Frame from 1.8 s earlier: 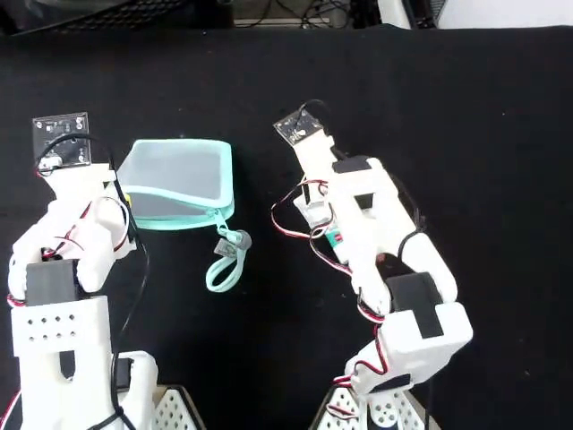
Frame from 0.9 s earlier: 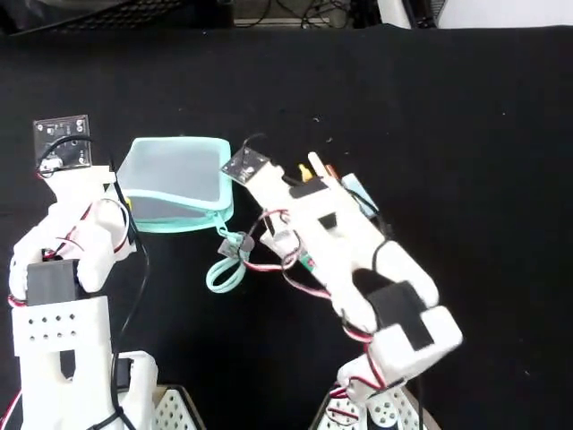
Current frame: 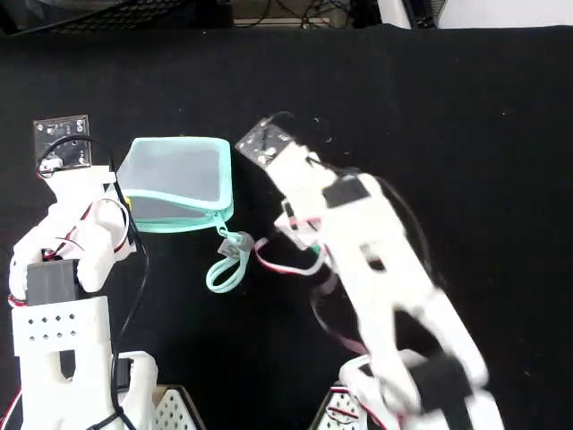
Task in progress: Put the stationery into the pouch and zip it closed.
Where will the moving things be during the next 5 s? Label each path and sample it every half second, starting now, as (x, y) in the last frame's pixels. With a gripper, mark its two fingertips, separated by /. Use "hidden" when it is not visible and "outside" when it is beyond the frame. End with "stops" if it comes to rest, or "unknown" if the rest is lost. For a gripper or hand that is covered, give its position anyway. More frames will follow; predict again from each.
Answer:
mint mesh zipper pouch: (176, 185) (175, 185) (175, 185) (170, 178) (167, 173) (167, 172) (172, 182) (179, 179) (187, 167) stops
green glue stick with white cap: (304, 233) (241, 208) (184, 225) (173, 186) (172, 157) (179, 150) (172, 180) (175, 179) (178, 159) stops
yellow pen: hidden (331, 212) (331, 212) (331, 212) (331, 212) (331, 212) (331, 212) (331, 212) (331, 212) (330, 214) (322, 241)
left gripper: (123, 204)/(126, 198) (124, 206)/(127, 200) (124, 206)/(127, 200) (117, 195)/(121, 189) (115, 188)/(118, 180) (117, 186)/(120, 178) (119, 188)/(122, 181) (124, 187)/(128, 180) (133, 173)/(137, 166) (136, 174)/(139, 166) (137, 176)/(140, 169)
right gripper: (286, 225)/(304, 213) (217, 199)/(243, 182) (159, 220)/(177, 193) (142, 179)/(160, 153) (140, 150)/(159, 124) (152, 140)/(172, 115) (169, 138)/(206, 105) (277, 132)/(318, 117) (302, 171)/(330, 160) (305, 187)/(322, 179) (297, 208)/(308, 202)

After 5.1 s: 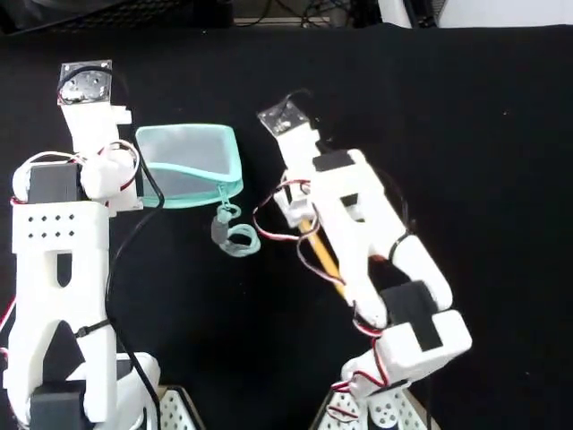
green glue stick with white cap: (176, 155) (176, 155) (176, 155) (176, 154) (175, 150) (174, 148) (173, 145) (171, 141) stops
yellow pen: (320, 248) (318, 239) (327, 236) (291, 211) (217, 181) (196, 179) (197, 189) (199, 200) (201, 206) (200, 204) (189, 202)
right gripper: (295, 213)/(305, 207) (295, 208)/(305, 202) (305, 199)/(316, 194) (269, 180)/(281, 171) (199, 172)/(215, 155) (180, 176)/(195, 157) (181, 189)/(195, 170) (183, 202)/(196, 182) (186, 209)/(200, 190) (187, 209)/(201, 192) (179, 213)/(190, 196)

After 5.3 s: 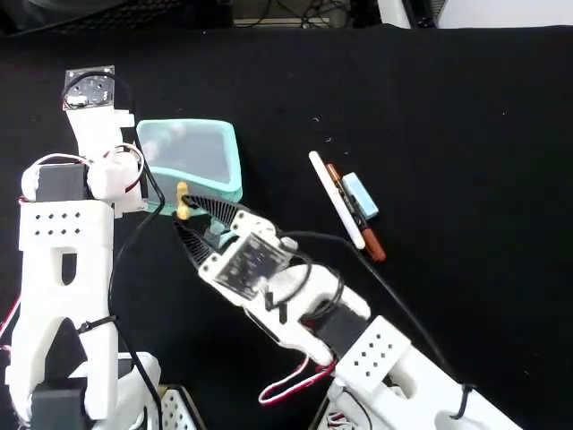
yellow pen: (183, 201) (191, 204) (202, 207) (202, 207) (202, 207) (202, 208) (201, 212) (201, 217) hidden (183, 205) (183, 205)
right gripper: (174, 216)/(184, 198) (190, 239)/(211, 190) (231, 199)/(265, 156) (236, 210)/(271, 173) (241, 222)/(276, 190) (235, 231)/(267, 207) (224, 239)/(249, 219) (221, 247)/(243, 228) (195, 245)/(212, 229) (186, 230)/(201, 213) (199, 216)/(214, 197)

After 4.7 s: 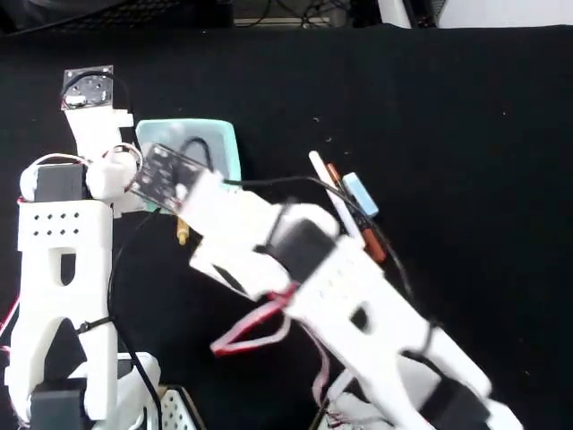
mint mesh zipper pouch: (189, 166) (187, 170) (162, 177) (154, 190) (150, 194) (157, 189) (159, 186) (158, 185) (165, 183) (184, 186) (182, 188)
green glue stick with white cap: (170, 139) (170, 144) (155, 167) (154, 185) (160, 191) (163, 190) (161, 188) (160, 186) (166, 183) (178, 187) (173, 187)
yellow pen: (183, 205) (184, 205) (162, 201) (171, 199) (178, 203) (172, 196) (169, 193) (167, 192) (172, 189) (182, 194) (178, 197)
left gripper: (138, 178)/(141, 171) (136, 179)/(140, 172) (109, 179)/(112, 172) (101, 185)/(104, 177) (101, 185)/(104, 177) (103, 185)/(105, 177) (104, 185)/(107, 177) (106, 185)/(109, 177) (112, 185)/(115, 178) (133, 192)/(136, 185) (133, 196)/(136, 188)
right gripper: (187, 221)/(201, 205) (208, 213)/(223, 192) (212, 211)/(235, 184) (212, 228)/(244, 179) (196, 243)/(223, 197) (198, 243)/(221, 206) (200, 234)/(220, 202) (201, 224)/(219, 197) (208, 208)/(220, 190) (227, 204)/(236, 188) (230, 206)/(240, 190)

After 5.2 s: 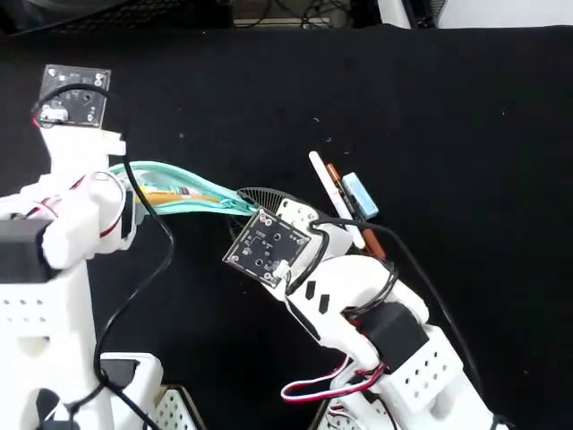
mint mesh zipper pouch: (179, 189) (188, 183) (194, 196) (191, 209) (189, 200) (193, 187) (194, 189) (193, 192) (193, 192) (194, 195) (194, 197)
green glue stick with white cap: (169, 186) (178, 186) (181, 195) (177, 203) (179, 199) (185, 192) stops
left gripper: (131, 196)/(133, 189) (135, 189)/(138, 182) (138, 193)/(141, 185) (128, 197)/(131, 190) (132, 190)/(134, 183) (146, 182)/(149, 175) (147, 185)/(149, 178) (146, 189)/(149, 182) stops
right gripper: (230, 206)/(239, 191) (230, 188)/(241, 173) (250, 208)/(278, 169) (295, 209)/(333, 176) (317, 202)/(350, 185) (318, 209)/(345, 195) (318, 210)/(345, 196) (321, 210)/(344, 197) (316, 183)/(340, 172) (308, 179)/(325, 170) (303, 170)/(314, 163)

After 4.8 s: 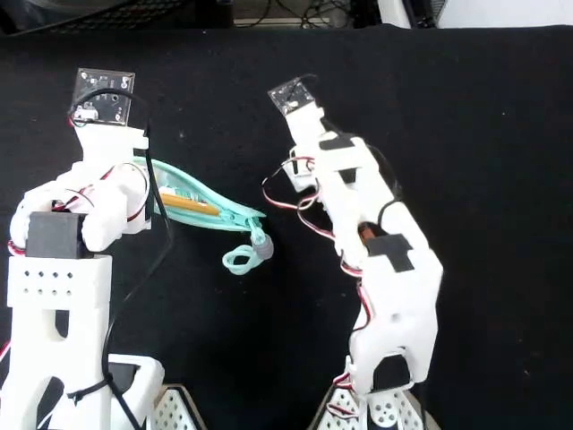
white pen: hidden (322, 197) (296, 165) (265, 175) (214, 187) (182, 182) (190, 191) (205, 204) (179, 202) stops
right gripper: (306, 173)/(317, 167) (298, 165)/(310, 159) (274, 142)/(292, 130) (252, 161)/(275, 141) (196, 182)/(215, 157) (148, 173)/(163, 149) (161, 187)/(174, 164) (187, 209)/(200, 186) (222, 171)/(257, 131) (327, 143)/(374, 133) (325, 166)/(357, 156)

